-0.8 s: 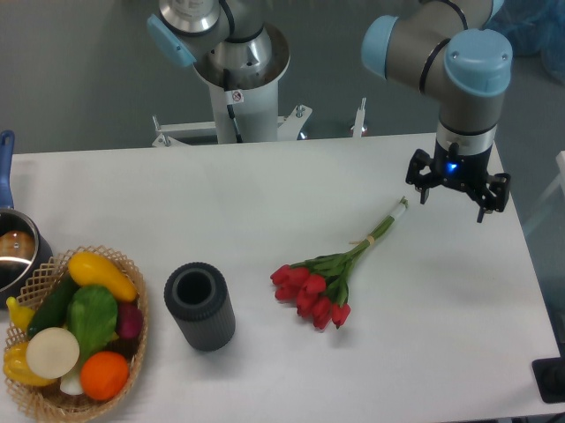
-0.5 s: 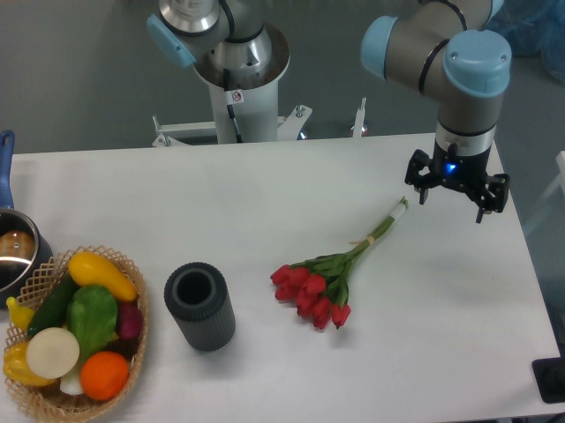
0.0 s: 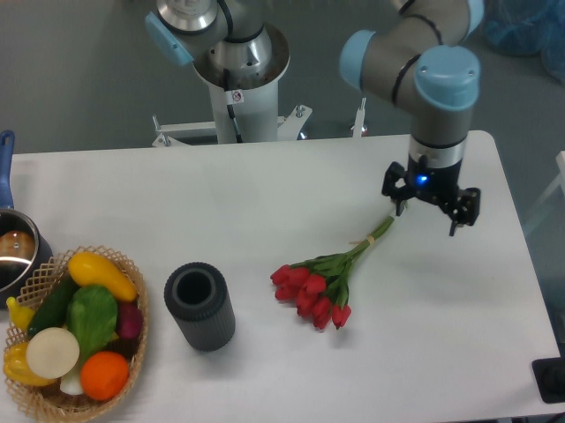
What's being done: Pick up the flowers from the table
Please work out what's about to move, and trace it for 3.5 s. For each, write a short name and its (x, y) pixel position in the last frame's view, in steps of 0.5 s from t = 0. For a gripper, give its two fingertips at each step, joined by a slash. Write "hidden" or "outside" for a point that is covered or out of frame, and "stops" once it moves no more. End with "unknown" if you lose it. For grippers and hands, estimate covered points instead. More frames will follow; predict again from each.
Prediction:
bouquet of red tulips: (334, 270) (334, 270) (334, 270) (334, 270) (334, 270) (334, 269) (355, 263) (388, 254)
gripper: (451, 228)/(402, 209) (411, 234)/(366, 215) (369, 260)/(330, 238) (360, 268)/(321, 244) (353, 276)/(317, 253) (338, 269)/(333, 266) (359, 260)/(359, 260) (399, 246)/(399, 246)

